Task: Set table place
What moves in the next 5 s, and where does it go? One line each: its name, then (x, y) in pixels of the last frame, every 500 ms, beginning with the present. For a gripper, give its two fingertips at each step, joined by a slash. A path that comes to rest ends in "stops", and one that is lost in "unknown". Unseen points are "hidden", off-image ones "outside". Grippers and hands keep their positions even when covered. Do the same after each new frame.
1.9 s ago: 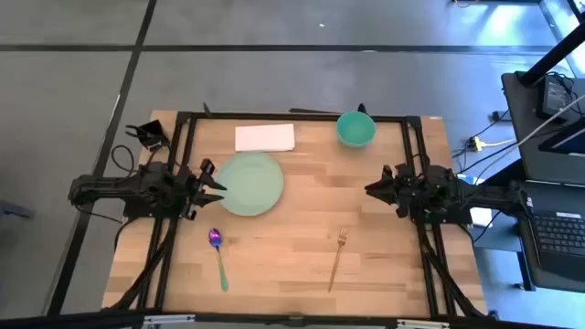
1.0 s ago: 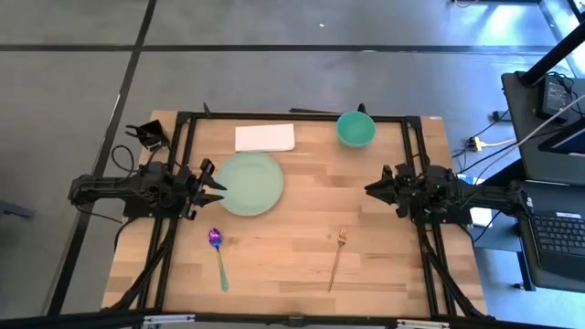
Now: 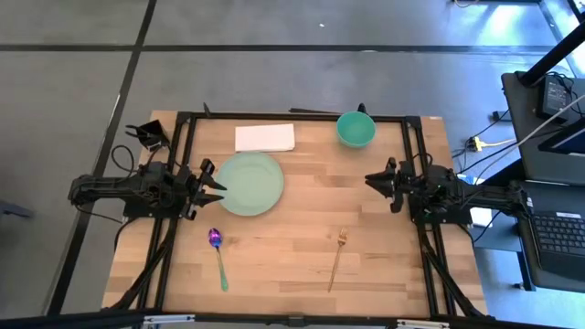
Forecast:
pale green plate: (249, 184) (249, 184) (249, 184) (249, 184) (249, 184) (249, 184) (249, 184) (251, 181) (260, 183) (273, 190) (287, 197)
robot's left gripper: (227, 191)/(224, 198) (223, 187)/(220, 194) (207, 158)/(205, 165) (195, 140)/(192, 147) (257, 153)/(259, 159) (279, 185)/(283, 190) (278, 195)/(283, 199) (276, 197)/(281, 201) (278, 194)/(278, 194) (284, 191)/(284, 191) (277, 227)/(277, 227)
robot's right gripper: (365, 182)/(365, 178) (371, 168)/(370, 166) (457, 141)/(452, 136) (475, 124)/(469, 116) (400, 111)/(396, 105) (362, 132)/(360, 128) stops

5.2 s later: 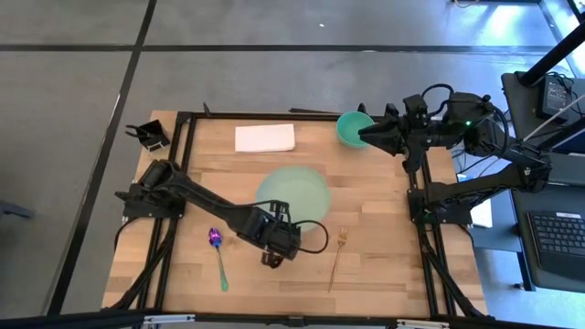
robot's left gripper: (288, 234)/(288, 234) (282, 235)/(282, 235) (281, 238)/(281, 238) (292, 233)/(293, 239) (323, 226)/(324, 233) (339, 190)/(340, 197) (337, 175)/(338, 181) stops
robot's right gripper: (360, 138)/(358, 133) (358, 143)/(357, 139) (358, 143)/(357, 139) (358, 143)/(357, 139) (357, 143)/(358, 137) (347, 134)/(350, 130) (348, 134)/(351, 131) (345, 138)/(348, 136) (342, 141)/(346, 138) (341, 139)/(344, 137) (341, 145)/(345, 142)

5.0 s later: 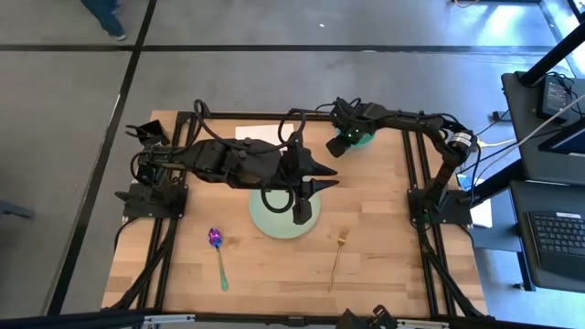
teal bowl: (356, 130) (356, 129) (322, 134) (297, 185) (286, 195) (286, 197) stops
robot's left gripper: (337, 174)/(338, 182) (335, 175)/(337, 182) (330, 150)/(332, 157) (329, 140)/(332, 147) (329, 140)/(332, 147) (329, 141)/(331, 148) (328, 142)/(331, 149) (299, 124)/(302, 131) (261, 201)/(265, 204) (245, 261)/(250, 262) (254, 261)/(258, 262)
robot's right gripper: (341, 145)/(345, 142) (341, 142)/(341, 142) (312, 160)/(312, 160) (297, 213)/(297, 213) (290, 218)/(289, 218) (289, 221)/(289, 221) (287, 225)/(286, 219) (300, 217)/(299, 209) (317, 236)/(316, 227) (321, 247)/(319, 239) (340, 250)/(341, 242)

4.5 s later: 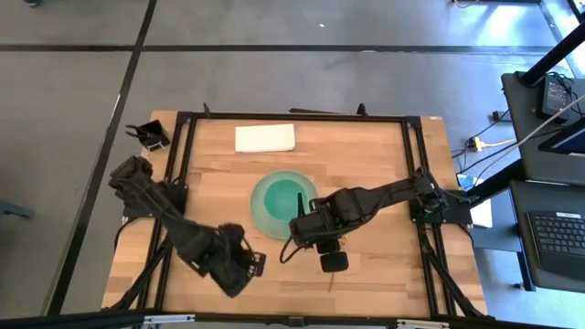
copper fork: (337, 257) (337, 257) (337, 257) (337, 257) (337, 257) (337, 255) (336, 253) (335, 229) (335, 199) (332, 199) (330, 204)
robot's right gripper: (321, 247)/(319, 239) (340, 250)/(341, 242) (327, 257)/(332, 252) (333, 255)/(340, 254) (335, 259)/(342, 258) (332, 261)/(339, 261) (337, 259)/(338, 259) (327, 225)/(328, 224) (337, 195)/(337, 195) (331, 201)/(332, 201) (331, 208)/(332, 208)

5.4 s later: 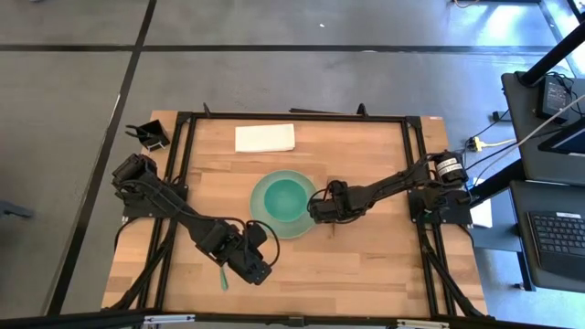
iridescent spoon: (218, 256) (218, 256) (218, 256) (218, 256) (218, 256) (218, 256) (218, 255) (217, 255) (220, 253) (227, 251) (242, 220)
robot's left gripper: (257, 255)/(260, 259) (257, 256)/(260, 260) (252, 264)/(255, 268) (230, 286)/(235, 288) (225, 280)/(228, 281) (218, 268)/(221, 268) (214, 263)/(223, 265) (216, 256)/(222, 258) (222, 254)/(222, 254) (227, 255)/(227, 256) (238, 225)/(238, 225)
robot's right gripper: (330, 208)/(332, 208) (327, 207)/(333, 207) (321, 199)/(327, 197) (309, 206)/(312, 200) (311, 212)/(314, 205) (311, 212)/(314, 205) (310, 212)/(313, 205) (309, 210)/(312, 203) (308, 210)/(311, 203) (308, 209)/(311, 202) (303, 205)/(306, 199)

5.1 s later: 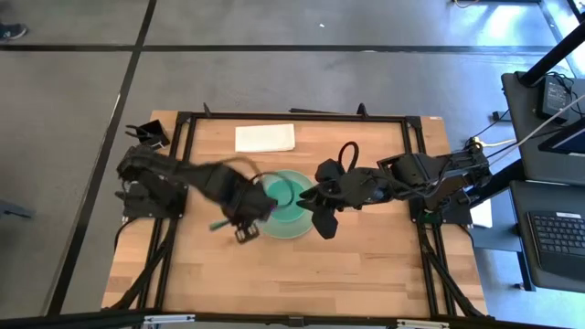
teal bowl: (285, 200) (285, 200) (285, 200) (285, 200) (285, 200) (285, 201) (285, 203) (291, 207) (296, 208) stops
iridescent spoon: (245, 214) (263, 194) (269, 198) (276, 200) (277, 203) (273, 204) (269, 206) (274, 209) (281, 210) stops
robot's left gripper: (242, 217)/(242, 218) (257, 194)/(257, 194) (260, 196)/(260, 196) (271, 199)/(271, 199) (272, 204)/(273, 206) (283, 196)/(283, 202) (291, 196)/(291, 200) (299, 198)/(299, 202) (297, 204)/(297, 208) (285, 199)/(285, 203) (292, 174)/(293, 179)
robot's right gripper: (298, 205)/(300, 198) (291, 203)/(293, 196) (292, 204)/(294, 196) (292, 204)/(294, 196) (293, 204)/(295, 196) (295, 204)/(296, 197) (295, 204)/(296, 197) (295, 205)/(296, 197) (299, 211)/(302, 204) (325, 214)/(330, 209) (329, 223)/(334, 218)

